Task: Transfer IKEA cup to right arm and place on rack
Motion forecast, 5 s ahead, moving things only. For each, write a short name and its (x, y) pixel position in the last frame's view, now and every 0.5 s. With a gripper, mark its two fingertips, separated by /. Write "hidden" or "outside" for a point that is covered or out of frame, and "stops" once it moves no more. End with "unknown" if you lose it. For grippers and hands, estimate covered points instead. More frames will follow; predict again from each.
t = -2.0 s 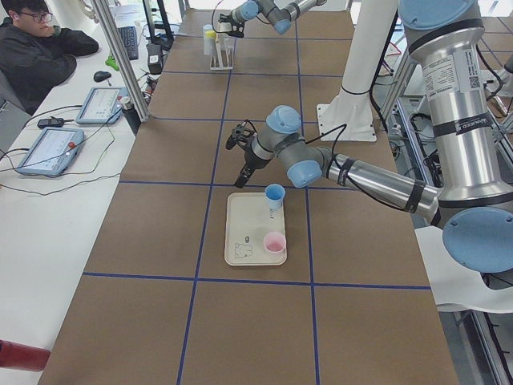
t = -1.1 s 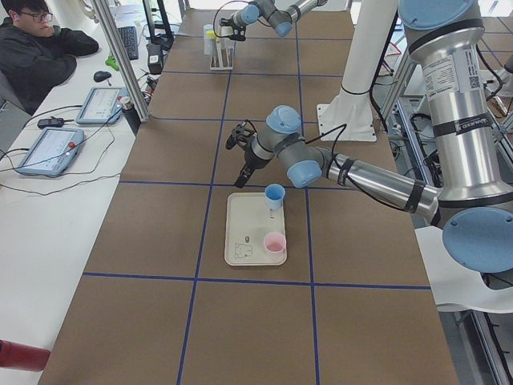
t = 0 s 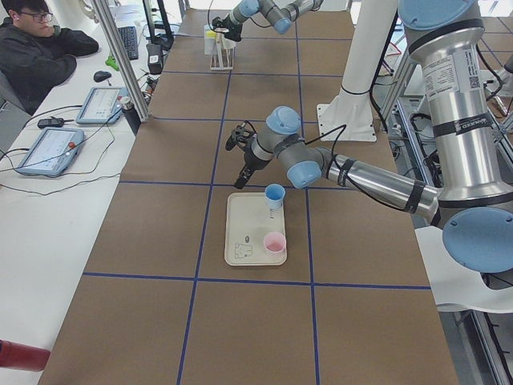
pink cup: (274, 244) (274, 244) (274, 244) (274, 244) (274, 244) (274, 244) (274, 244) (269, 215) (262, 180) (257, 149) (258, 128)
robot's left gripper: (236, 186)/(248, 168) (238, 194)/(249, 175) (247, 220)/(258, 201) (256, 251)/(267, 231) (263, 261)/(274, 241) (268, 259)/(275, 246) (270, 250)/(271, 249) (267, 236)/(267, 236) (259, 196)/(259, 195) (253, 149)/(253, 149) (259, 112)/(260, 111)
robot's right gripper: (230, 33)/(215, 28) (240, 47)/(224, 39) (255, 63)/(241, 53) (261, 69)/(247, 59) (261, 69)/(248, 59) (262, 69)/(248, 59) (262, 69)/(248, 60) (264, 73)/(249, 63) (269, 85)/(254, 77) (276, 100)/(261, 93) (279, 107)/(263, 102)

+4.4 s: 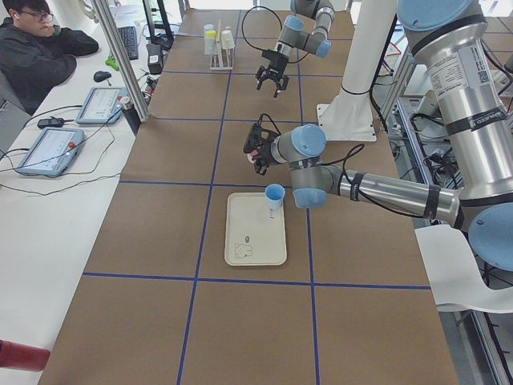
pink cup: (256, 155) (258, 134) (259, 112) (260, 91) (263, 90) (267, 91) stops
robot's left gripper: (254, 161)/(255, 160) (257, 122)/(257, 121) (264, 96)/(264, 95) (260, 99)/(260, 99) (263, 102)/(263, 101) (269, 101)/(269, 101) (270, 103)/(271, 103) (270, 105)/(270, 105) (269, 106)/(270, 105) (268, 104)/(268, 102) (256, 117)/(259, 98)
robot's right gripper: (274, 96)/(259, 89) (279, 107)/(263, 101) (280, 107)/(263, 102) (280, 106)/(263, 101) (278, 104)/(260, 98) (276, 102)/(259, 95) (277, 101)/(260, 94) (278, 102)/(261, 95) (276, 102)/(262, 97) stops

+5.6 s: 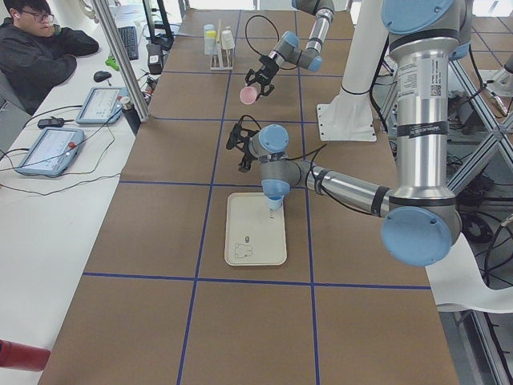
pink cup: (250, 94) (244, 69) (237, 43) (233, 29) (230, 28) (227, 33) (226, 36) (226, 38) (226, 41) (226, 44) (228, 46)
robot's left gripper: (241, 165)/(250, 144) (234, 206)/(248, 186) (228, 235)/(245, 216) (231, 240)/(249, 221) (232, 240)/(249, 221) (232, 240)/(249, 221) (232, 240)/(249, 221) (232, 240)/(249, 221) (232, 240)/(249, 221) (232, 240)/(249, 221) (232, 238)/(247, 217)
robot's right gripper: (255, 99)/(245, 91) (247, 80)/(237, 71) (242, 46)/(232, 38) (240, 19)/(229, 15) (237, 20)/(227, 19) (234, 26)/(223, 24) (233, 26)/(223, 25) (233, 28)/(223, 27) (234, 33)/(221, 32) (232, 35)/(218, 33) (236, 41)/(221, 35)

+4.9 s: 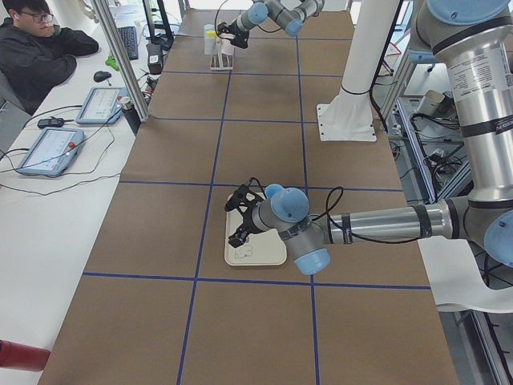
robot's left gripper: (232, 238)/(247, 218) (234, 232)/(246, 210) (244, 211)/(253, 189) (259, 206)/(265, 185) (261, 213)/(266, 195) (263, 208)/(265, 199) (264, 204)/(266, 195) (265, 201)/(266, 197) stops
robot's right gripper: (235, 39)/(220, 34) (242, 59)/(227, 49) (253, 78)/(240, 67) (260, 83)/(247, 73) stops

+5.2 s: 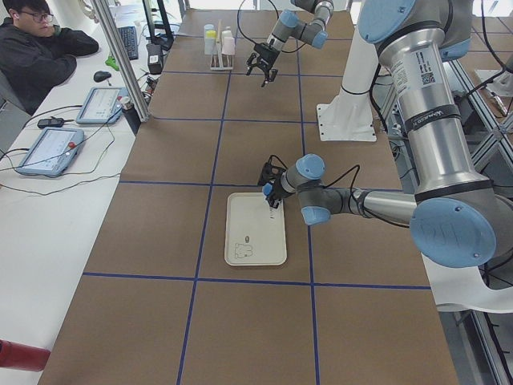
blue cup: (272, 194) (275, 183) (274, 152) (271, 106) (273, 96) (275, 92) (277, 93) stops
robot's left gripper: (268, 200)/(269, 197) (271, 197)/(271, 196) (274, 163)/(274, 162) (267, 119)/(267, 119) (268, 102)/(268, 102) (274, 102)/(274, 102) (275, 106)/(275, 105) (274, 109)/(274, 109) (275, 111)/(275, 110) (276, 111)/(276, 110) (276, 111)/(276, 106)
robot's right gripper: (262, 86)/(249, 75) (263, 86)/(249, 76) (267, 96)/(253, 87) (278, 108)/(262, 102) (285, 109)/(268, 104) stops

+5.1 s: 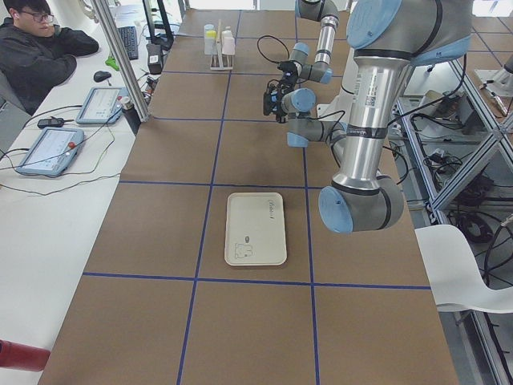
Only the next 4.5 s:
blue cup: (277, 95) (268, 97) (258, 94) (245, 75) (237, 44) (231, 19) (230, 13) (228, 7) (228, 10) (228, 12)
robot's left gripper: (275, 112)/(275, 105) (269, 127)/(270, 107) (262, 151)/(266, 132) (248, 178)/(257, 161) (233, 203)/(248, 188) stops
robot's right gripper: (284, 108)/(271, 105) (279, 108)/(267, 105) (263, 102)/(252, 97) (251, 81)/(240, 74) (240, 45)/(230, 39) (234, 13)/(224, 8) (231, 2)/outside (232, 2)/(223, 0) (232, 6)/(223, 5) (233, 8)/(224, 7)

